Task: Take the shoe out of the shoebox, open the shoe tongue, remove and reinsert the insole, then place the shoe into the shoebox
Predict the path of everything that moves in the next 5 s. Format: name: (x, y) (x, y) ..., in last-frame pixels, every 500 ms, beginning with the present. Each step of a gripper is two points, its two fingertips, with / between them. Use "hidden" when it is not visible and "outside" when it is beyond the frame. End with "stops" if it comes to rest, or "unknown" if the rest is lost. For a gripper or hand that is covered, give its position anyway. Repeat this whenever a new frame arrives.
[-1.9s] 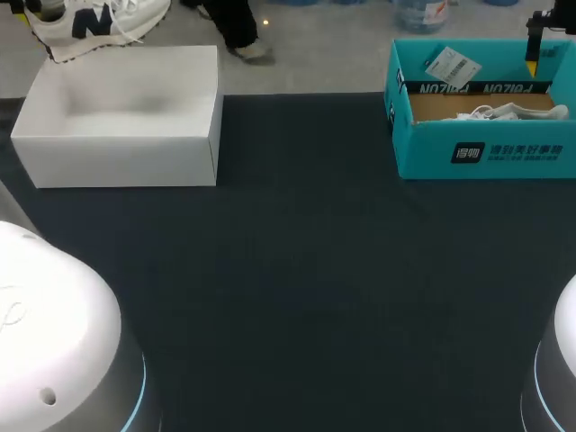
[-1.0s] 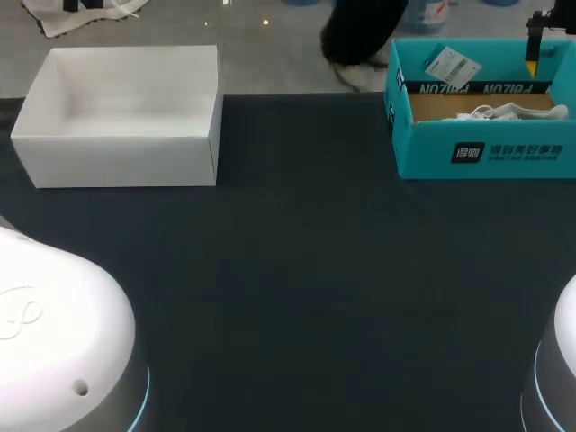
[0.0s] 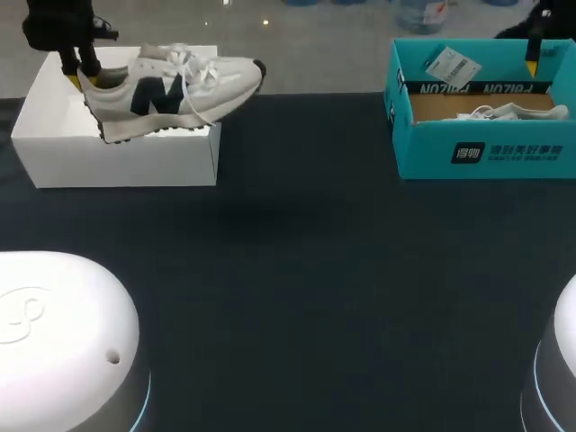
white sneaker with black logo: (169, 92) (219, 188) (230, 210) (242, 232) (253, 258) (269, 279) (276, 292) (280, 311) (279, 318) stops
robot's left gripper: (92, 92)/(86, 92) (133, 171)/(127, 169) (160, 207)/(155, 206) (161, 208)/(155, 207) (166, 221)/(160, 219) (186, 234)/(181, 232) (190, 262)/(184, 260) (199, 285)/(194, 283) (218, 288)/(193, 280) (229, 254)/(179, 251) (189, 212)/(139, 229)

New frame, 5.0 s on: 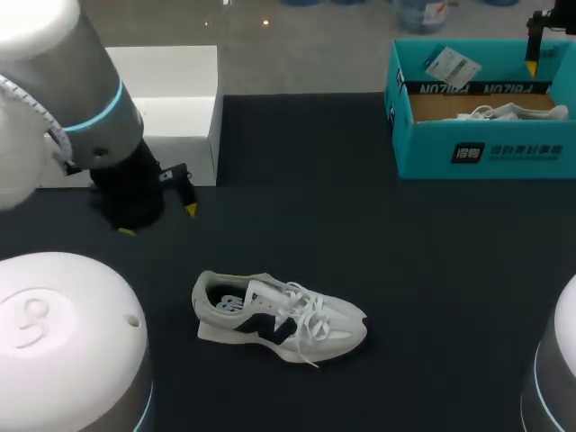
robot's left gripper: (189, 212)/(139, 229) (164, 211)/(119, 237) (140, 220)/(106, 262) (132, 236)/(102, 281) (124, 235)/(101, 275) (116, 248)/(100, 288) (117, 248)/(101, 288) (116, 251)/(99, 291) (113, 260)/(97, 301) (152, 276)/(138, 319) (189, 284)/(175, 325)

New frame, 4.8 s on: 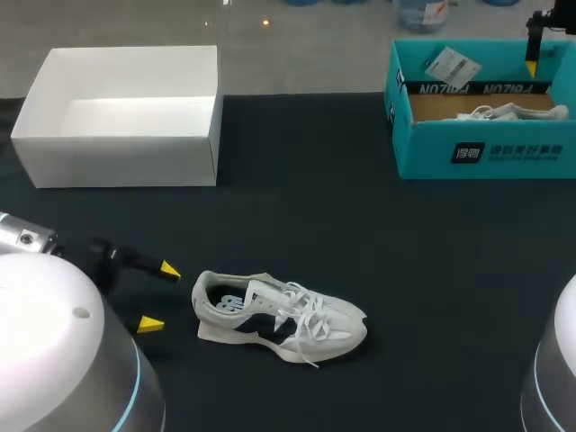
white sneaker with black logo: (279, 318) (279, 318) (281, 320) (283, 320) (283, 320) (286, 318) (290, 316) (292, 314) stops
robot's left gripper: (177, 282)/(162, 324) (201, 285)/(188, 326) (209, 295)/(200, 325) (219, 293)/(209, 334) (220, 297)/(211, 339) (222, 304)/(215, 339) (226, 303)/(222, 338) (230, 300)/(226, 335) stops

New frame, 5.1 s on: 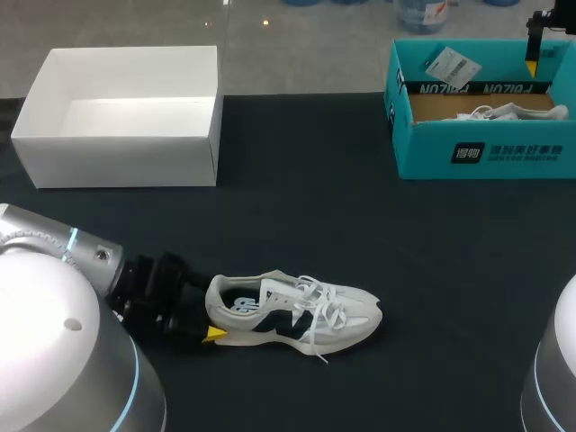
robot's right gripper: (536, 75)/outside (509, 98)/(559, 103) (487, 142)/(537, 152) (485, 141)/(536, 151) (411, 161)/(462, 171) (341, 195)/(391, 204) (324, 196)/(373, 205) (288, 223)/(339, 221) (280, 238)/(331, 239) (267, 245)/(319, 245) (248, 271)/(300, 269)

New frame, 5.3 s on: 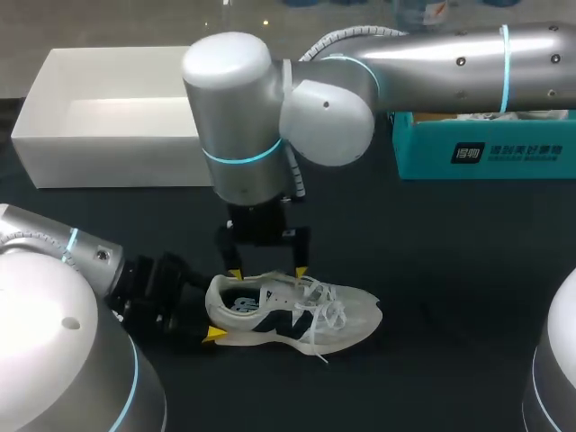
robot's right gripper: (244, 278)/(295, 276) (241, 289)/(292, 285) (244, 302)/(293, 294) (262, 312)/(299, 304) (301, 297)/(303, 296) (295, 288)/(313, 284) (281, 286)/(307, 281) (301, 282)/(310, 280) (317, 281)/(334, 279) (283, 291)/(325, 287) (289, 303)/(321, 298)

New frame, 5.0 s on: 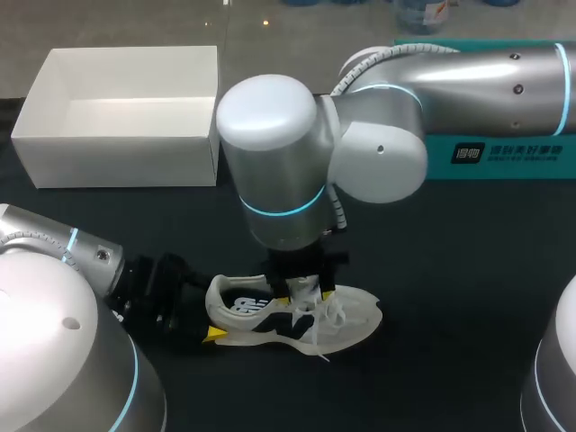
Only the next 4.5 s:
robot's right gripper: (289, 303)/(321, 298) (279, 291)/(331, 284) (299, 298)/(324, 294) (333, 286)/(335, 286) (301, 261)/(329, 261) (270, 253)/(321, 235) (268, 261)/(303, 225) (265, 269)/(277, 226) (282, 270)/(273, 242) (267, 263)/(267, 262)

